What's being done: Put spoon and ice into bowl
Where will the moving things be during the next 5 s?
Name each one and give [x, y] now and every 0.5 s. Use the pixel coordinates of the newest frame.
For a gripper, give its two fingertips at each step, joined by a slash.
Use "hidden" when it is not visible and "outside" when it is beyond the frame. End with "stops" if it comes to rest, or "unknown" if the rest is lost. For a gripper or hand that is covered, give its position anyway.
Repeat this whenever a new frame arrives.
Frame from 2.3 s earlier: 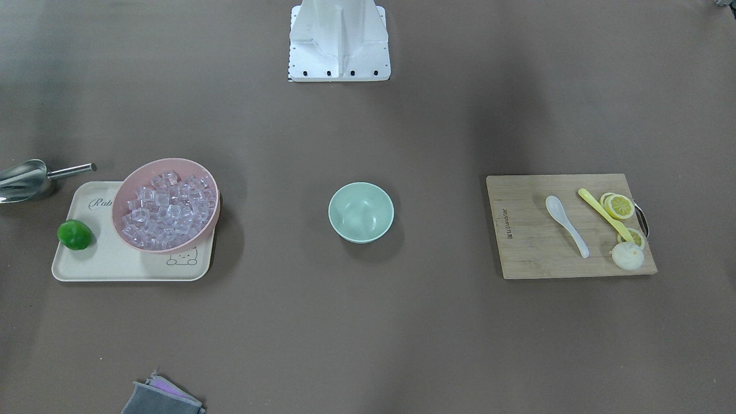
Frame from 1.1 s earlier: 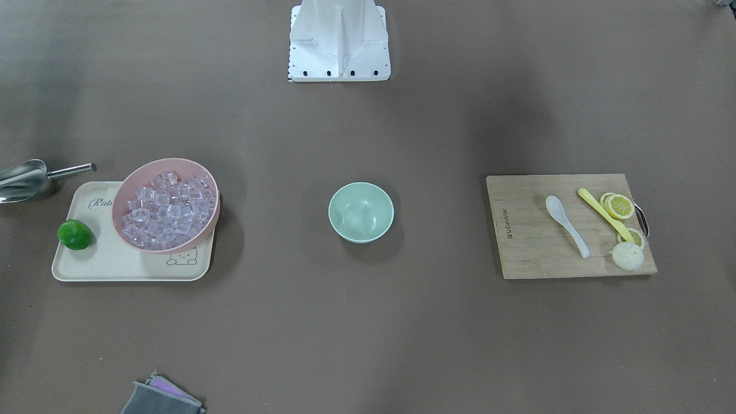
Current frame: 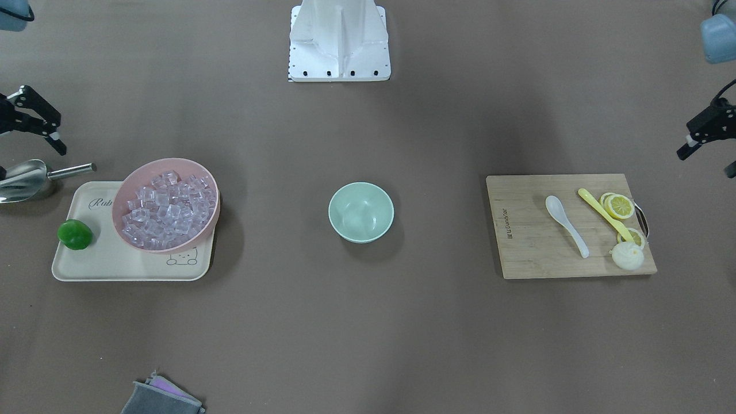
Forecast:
white spoon: [566, 224] [566, 224] [566, 224] [566, 224] [566, 224] [566, 224] [561, 224] [542, 225] [523, 226] [474, 221] [415, 213]
robot's left gripper: [728, 175]/[683, 158] [672, 201]/[631, 199] [629, 217]/[592, 223] [611, 227]/[578, 234] [596, 233]/[570, 238] [587, 234]/[565, 239] [580, 236]/[564, 239] [572, 236]/[566, 237] [544, 239]/[538, 241] [467, 235]/[462, 237] [413, 224]/[407, 227]
robot's right gripper: [62, 154]/[6, 176] [134, 170]/[82, 183] [160, 180]/[111, 184] [168, 187]/[120, 187] [169, 188]/[121, 187] [169, 188]/[121, 187] [170, 188]/[122, 187] [171, 189]/[123, 188] [173, 196]/[126, 195] [184, 206]/[137, 208] [190, 213]/[143, 215]

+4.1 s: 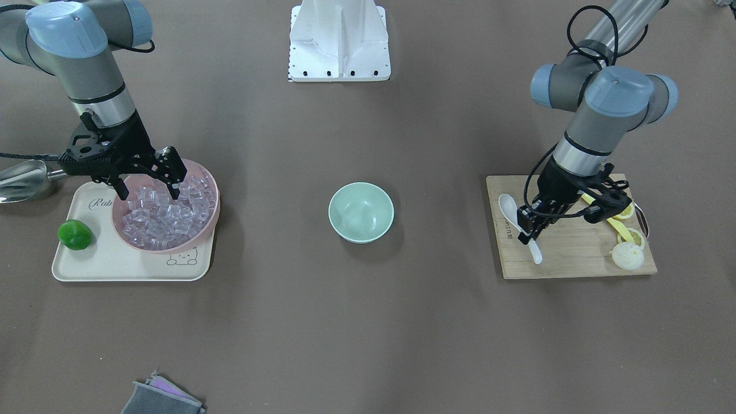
white spoon: [519, 227] [460, 219] [400, 211] [383, 213] [375, 219] [370, 222] stops
clear ice cube: [173, 212] [173, 212] [173, 212] [173, 212] [173, 212] [173, 212] [173, 212] [173, 212] [180, 210] [212, 209] [271, 208]
robot's left gripper: [529, 240]/[524, 242] [452, 233]/[446, 235] [405, 222]/[399, 224] [387, 223]/[381, 225] [398, 212]/[373, 219] [451, 191]/[410, 196] [461, 191]/[420, 196] [462, 191]/[421, 196] [466, 192]/[424, 196] [536, 203]/[489, 203] [711, 208]/[656, 200]
robot's right gripper: [176, 198]/[129, 199] [186, 208]/[140, 211] [190, 213]/[144, 215] [193, 212]/[147, 214] [194, 213]/[148, 214] [188, 217]/[149, 217] [185, 217]/[155, 217] [185, 215]/[163, 216] [183, 215]/[172, 215] [212, 212]/[200, 212] [264, 210]/[252, 211]

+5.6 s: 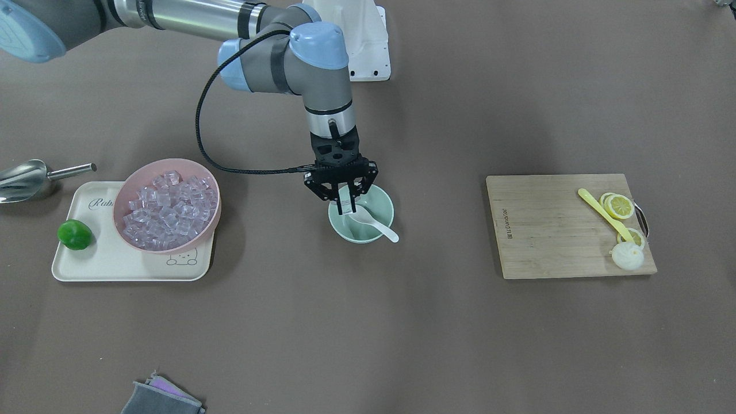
clear ice cube: [346, 207] [353, 206] [360, 205] stops
robot's right gripper: [351, 212]/[341, 213] [375, 205]/[365, 207] [398, 191]/[357, 198] [382, 176]/[334, 182] [372, 177]/[324, 184] [337, 184]/[289, 190] [249, 217]/[196, 217] [129, 217]/[67, 217] outside outside outside

